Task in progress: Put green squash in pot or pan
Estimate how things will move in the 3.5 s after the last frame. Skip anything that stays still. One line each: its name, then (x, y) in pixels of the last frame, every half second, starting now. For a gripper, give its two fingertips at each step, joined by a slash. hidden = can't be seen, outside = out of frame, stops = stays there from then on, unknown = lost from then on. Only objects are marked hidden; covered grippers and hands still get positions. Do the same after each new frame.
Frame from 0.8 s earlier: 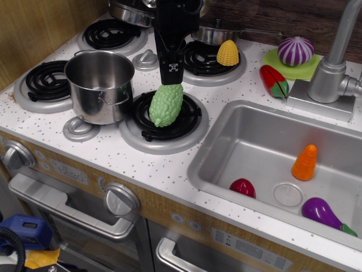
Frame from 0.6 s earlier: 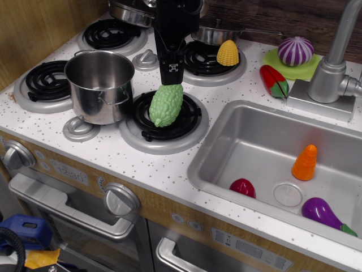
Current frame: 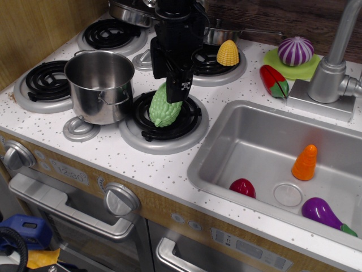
green bumpy squash: (166, 104) (166, 104) (166, 104) (166, 105) (166, 97) (154, 65) (93, 21) (99, 67)
black robot gripper: (176, 102)/(159, 78) (181, 96)/(158, 75) (184, 98)/(156, 81) (186, 110)/(155, 97) (189, 104)/(159, 91) (179, 76)/(150, 61) (122, 40)/(100, 26) (115, 47)/(88, 27)

